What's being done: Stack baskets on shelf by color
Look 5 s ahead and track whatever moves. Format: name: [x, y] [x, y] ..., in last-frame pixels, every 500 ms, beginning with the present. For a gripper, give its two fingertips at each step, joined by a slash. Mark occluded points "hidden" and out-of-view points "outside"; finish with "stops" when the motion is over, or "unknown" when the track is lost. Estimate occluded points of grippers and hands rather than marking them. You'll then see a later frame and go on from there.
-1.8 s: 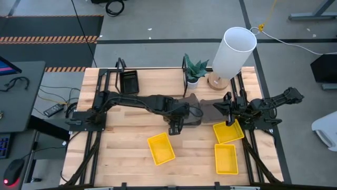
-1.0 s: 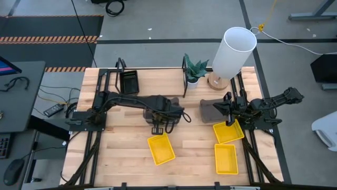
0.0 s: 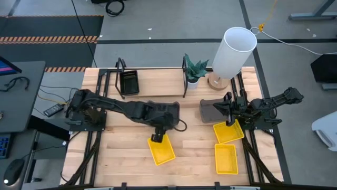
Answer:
translucent gray plastic basket: [216, 110] [216, 110] [216, 110] [217, 110] [217, 110] [217, 110] [214, 109] [209, 111] [207, 112] [207, 112] [202, 113]
robot's left gripper: [170, 123]/[169, 128] [179, 120]/[178, 125] [199, 113]/[200, 118] [207, 115]/[208, 120] [208, 112]/[209, 116] [208, 110]/[209, 113] [201, 113]/[201, 115] [195, 117]/[195, 118] [193, 118]/[193, 119] [195, 116]/[195, 117] [187, 118]/[187, 118]

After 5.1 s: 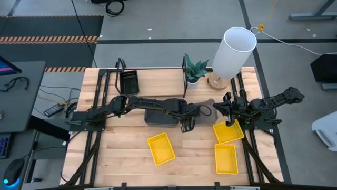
translucent gray plastic basket: [201, 113] [199, 115] [199, 115] [199, 115] [199, 115] [199, 115] [198, 114] [199, 113] [198, 111] [193, 110] [187, 108]
robot's left gripper: [186, 118]/[186, 118] [187, 118]/[187, 118] [190, 119]/[191, 122] [206, 115]/[207, 122] [209, 117]/[211, 123] [204, 120]/[205, 125] [201, 121]/[202, 125] [202, 123]/[202, 123] [202, 120]/[202, 121] [196, 121]/[196, 122] [192, 119]/[192, 120]

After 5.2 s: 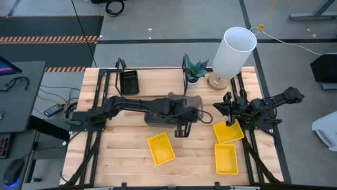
translucent gray plastic basket: [185, 108] [174, 106] [167, 104] [166, 102] [165, 97] [169, 98] [170, 103] [166, 108] [164, 109] stops
robot's left gripper: [187, 120]/[187, 120] [177, 120]/[177, 120] [169, 117]/[169, 118] [169, 117]/[169, 117] [169, 113]/[169, 113] [172, 110]/[172, 111] [172, 117]/[172, 117] [169, 120]/[169, 120] [168, 121]/[168, 121] stops

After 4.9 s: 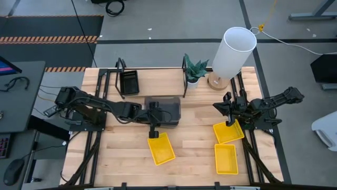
robot's left gripper: [166, 122]/[166, 122] [167, 124]/[167, 124] [167, 122]/[167, 125] [172, 119]/[174, 125] [168, 127]/[169, 132] [163, 124]/[164, 131] [153, 110]/[153, 116] [159, 106]/[162, 111] [178, 114]/[182, 119] [178, 112]/[183, 119] [175, 116]/[178, 121]

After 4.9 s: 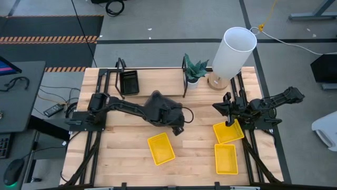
dark gray plastic basket: [162, 108] [162, 108] [165, 106] [163, 100] [155, 88] [150, 81] stops
translucent gray plastic basket: [162, 108] [162, 107] [165, 105] [163, 99] [155, 88] [150, 80] stops
robot's left gripper: [176, 115]/[179, 121] [175, 119]/[176, 121] [168, 125]/[168, 126] [162, 121]/[162, 122] [155, 107]/[155, 107] [149, 96]/[149, 97] [147, 93]/[147, 94] [146, 88]/[146, 94] [161, 90]/[162, 98] [163, 107]/[163, 111] [142, 96]/[142, 96]

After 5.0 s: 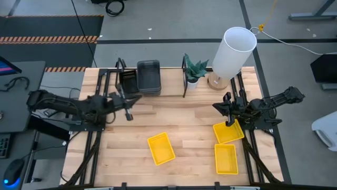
yellow plastic basket: [229, 131] [229, 131] [229, 131] [229, 131] [229, 131] [229, 131] [229, 131] [220, 129] [209, 126] stops
robot's left gripper: [142, 96]/[142, 96] [133, 99]/[133, 99] stops
robot's right gripper: [212, 104]/[212, 104] [216, 101]/[216, 100] [211, 102]/[211, 102] [204, 112]/[204, 111] [214, 124]/[216, 120] [212, 143]/[211, 138] [223, 139]/[220, 135] [222, 132]/[220, 128] [194, 123]/[193, 119] [211, 141]/[211, 137] [221, 146]/[221, 142]

